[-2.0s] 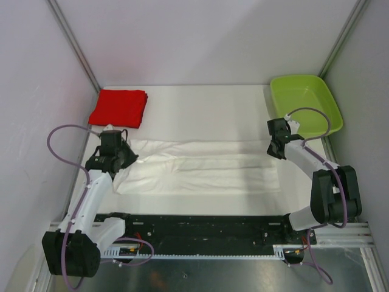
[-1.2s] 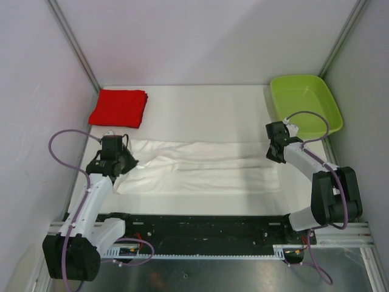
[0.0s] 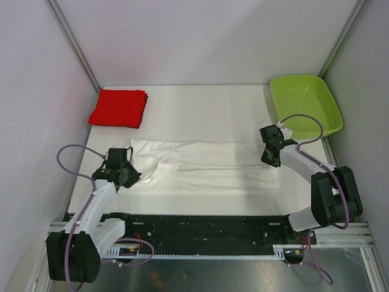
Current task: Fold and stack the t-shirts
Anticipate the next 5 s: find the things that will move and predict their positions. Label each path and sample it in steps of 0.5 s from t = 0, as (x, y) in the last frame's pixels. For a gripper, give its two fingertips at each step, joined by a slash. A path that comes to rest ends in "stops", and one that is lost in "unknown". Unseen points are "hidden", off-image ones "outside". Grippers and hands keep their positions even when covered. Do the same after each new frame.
robot's left gripper: (139, 179)/(139, 179) (142, 180)/(142, 180) (139, 184)/(144, 179) (130, 185)/(136, 179) (132, 192)/(137, 186) (136, 189)/(136, 189) (137, 187)/(137, 187) (140, 189)/(140, 189) (140, 191)/(141, 191) (134, 172)/(139, 165) (143, 163)/(144, 162)
robot's right gripper: (268, 162)/(271, 163) (239, 155)/(242, 156) (179, 159)/(184, 158) (161, 172)/(171, 169) (167, 175)/(174, 172) (172, 174)/(172, 174) (178, 175)/(178, 175) (181, 175)/(181, 175) (182, 176)/(183, 175) (188, 162)/(196, 161) (219, 156)/(227, 155)

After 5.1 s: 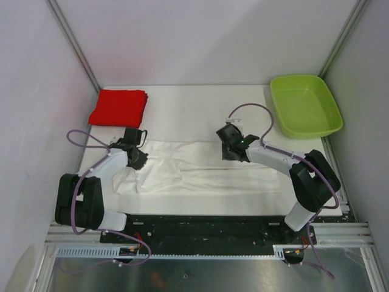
white t-shirt with floral print: (198, 168) (198, 168) (198, 168) (198, 168) (198, 168) (198, 168) (198, 168) (198, 167) (203, 170) (216, 166) (222, 157)
robot's left gripper: (143, 165)/(144, 164) (143, 165)/(144, 164) (142, 173)/(143, 172) (144, 175)/(145, 174) (145, 180)/(145, 178) (144, 185)/(145, 183) (145, 183)/(146, 181) (146, 180)/(147, 178) (153, 169)/(155, 168) (173, 143)/(175, 142) (179, 123)/(183, 122)
robot's right gripper: (227, 156)/(234, 155) (227, 153)/(234, 153) (190, 164)/(194, 164) (184, 157)/(187, 157) (177, 167)/(179, 167) (192, 152)/(198, 152) (242, 160)/(248, 160) (248, 164)/(255, 166) (252, 175)/(258, 177) (250, 179)/(256, 181) (242, 178)/(248, 180)

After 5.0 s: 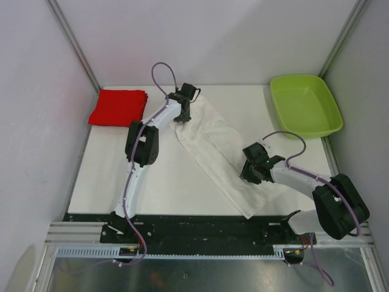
white t-shirt with floral print: (223, 156) (211, 148) (211, 148) (211, 148) (208, 148) (201, 150) (199, 150) stops
robot's left gripper: (179, 122)/(183, 122) (169, 110)/(175, 109) (169, 110)/(177, 108) (164, 107)/(174, 104) (160, 137)/(170, 133) (169, 118)/(178, 115) (174, 114)/(182, 112) (177, 107)/(186, 106) (168, 119)/(177, 117) (163, 190)/(170, 188) (169, 212)/(175, 211)
robot's right gripper: (242, 178)/(247, 180) (224, 174)/(229, 177) (226, 174)/(237, 174) (225, 188)/(236, 184) (216, 190)/(227, 187) (193, 196)/(205, 193) (191, 196)/(203, 194) (203, 185)/(218, 185) (229, 184)/(242, 186) (237, 203)/(246, 205) (237, 209)/(243, 210)

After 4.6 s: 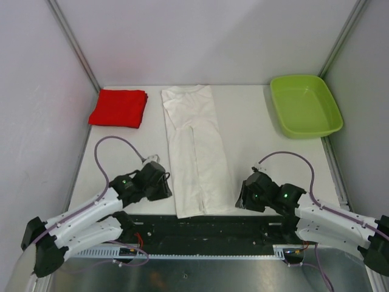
robot's left gripper: (164, 195)/(171, 193) (169, 213)/(175, 212) (174, 215)/(180, 214) (176, 216)/(182, 215) (174, 218)/(181, 216) (173, 218)/(180, 216) (175, 217)/(179, 216) (178, 216)/(179, 216) stops
robot's right gripper: (237, 205)/(246, 207) (236, 208)/(242, 209) (233, 207)/(239, 208) (237, 208)/(243, 210) (236, 206)/(243, 208) (233, 205)/(241, 207) (238, 208)/(239, 208) (235, 205)/(242, 206) (233, 206)/(239, 207) (235, 208)/(235, 208) (235, 210)/(235, 210)

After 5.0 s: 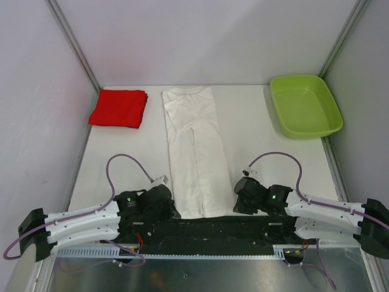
white t-shirt with floral print: (198, 154) (196, 144) (195, 139) (195, 135) (195, 130) stops
robot's left gripper: (180, 216)/(180, 216) (184, 193)/(184, 193) (183, 167)/(183, 167) (181, 146)/(181, 146) (174, 141)/(174, 141) (174, 138)/(174, 138) (174, 134)/(174, 134) (169, 130)/(173, 128) (183, 141)/(183, 141) (175, 136)/(176, 136) (176, 161)/(177, 161)
robot's right gripper: (235, 210)/(235, 210) (225, 182)/(225, 182) (213, 155)/(213, 155) (214, 138)/(214, 138) (213, 128)/(213, 128) (217, 126)/(217, 126) (218, 127)/(218, 127) (216, 122)/(218, 123) (209, 132)/(209, 132) (213, 129)/(213, 129) (216, 150)/(216, 150)

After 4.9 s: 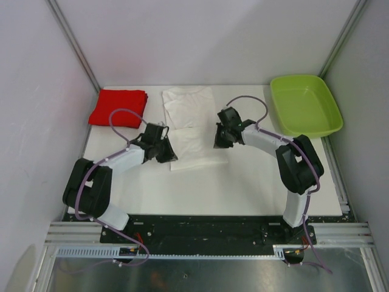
white t-shirt with floral print: (194, 129) (194, 129) (194, 129) (194, 129) (194, 129) (194, 129) (194, 129) (194, 131) (192, 145) (193, 149) (193, 143)
robot's left gripper: (176, 159)/(177, 158) (174, 168)/(174, 168) (172, 167)/(173, 167) (169, 171)/(173, 169) (169, 173)/(173, 172) (172, 171)/(175, 169) (173, 171)/(176, 169) (174, 172)/(174, 172) (167, 182)/(167, 182) (162, 186)/(162, 186) (164, 149)/(164, 149)
robot's right gripper: (215, 146)/(215, 146) (224, 160)/(224, 160) (232, 163)/(232, 163) (231, 162)/(233, 163) (227, 163)/(230, 164) (228, 164)/(229, 164) (228, 164)/(229, 164) (228, 164)/(228, 164) (227, 175)/(227, 175) (229, 182)/(229, 182) (227, 142)/(227, 142)

